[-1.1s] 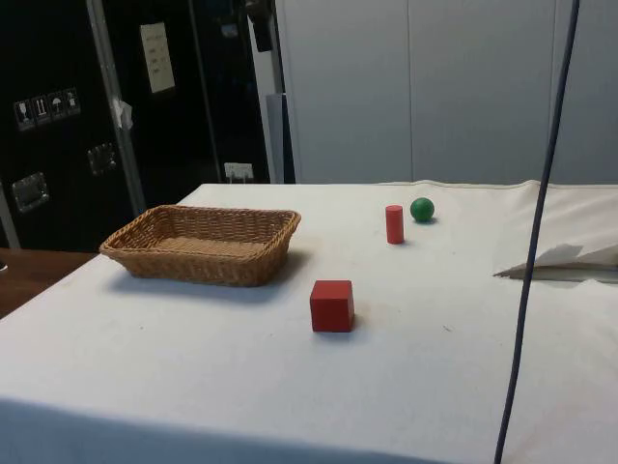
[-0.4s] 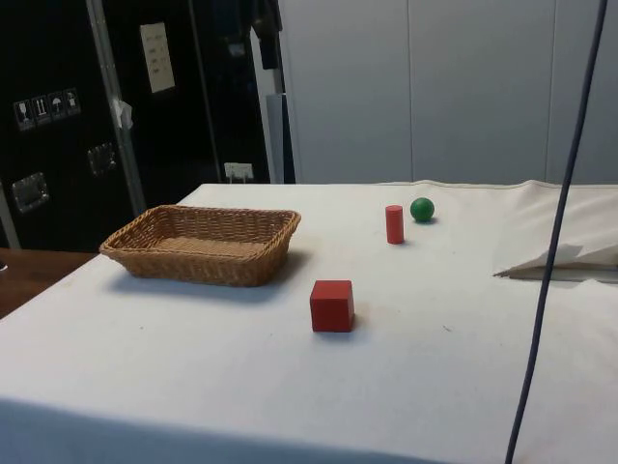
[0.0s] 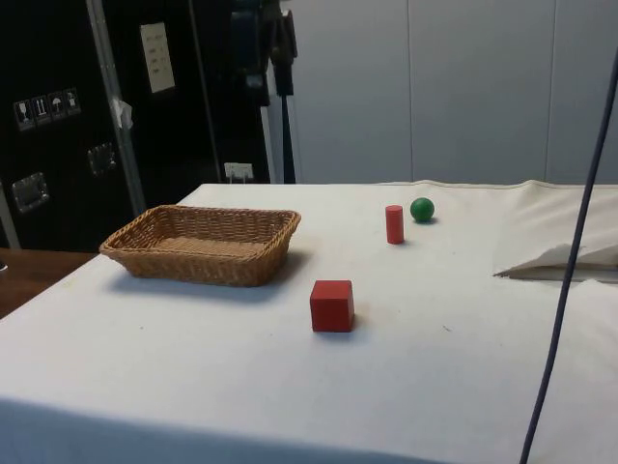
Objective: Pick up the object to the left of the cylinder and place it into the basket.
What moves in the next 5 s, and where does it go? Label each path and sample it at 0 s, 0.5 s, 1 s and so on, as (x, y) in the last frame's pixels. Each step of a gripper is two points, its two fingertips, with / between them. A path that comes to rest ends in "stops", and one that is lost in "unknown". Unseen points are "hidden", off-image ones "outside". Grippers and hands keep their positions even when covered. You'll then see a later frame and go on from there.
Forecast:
red cube: (332, 305) (332, 305) (332, 305) (332, 305) (332, 305) (332, 305) (334, 303) (330, 289) (312, 261) (291, 227) (263, 205)
black robot gripper: (260, 103)/(285, 94) (280, 146)/(303, 130) (299, 191)/(319, 169) (305, 232)/(325, 204) (313, 273)/(332, 239) (321, 305)/(338, 266) (325, 315)/(339, 279) (321, 303)/(333, 274) (301, 275)/(315, 246) (279, 240)/(295, 214) (252, 216)/(269, 193)

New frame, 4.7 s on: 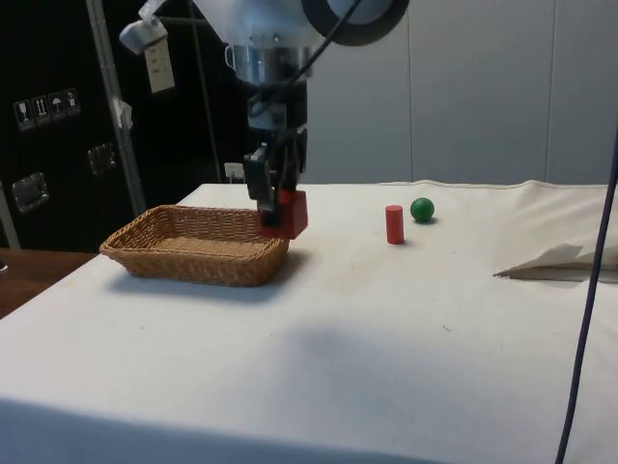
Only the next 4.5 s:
red cube: (283, 214) (251, 198) (224, 195) (210, 204) (204, 216) (201, 227) (200, 235) stops
black robot gripper: (271, 225)/(288, 201) (239, 209)/(257, 188) (212, 205)/(230, 185) (198, 213)/(216, 194) (193, 224)/(211, 205) (188, 232)/(208, 212) (183, 232)/(207, 212) (177, 230)/(208, 204) (171, 201)/(203, 179) (167, 184)/(200, 164)

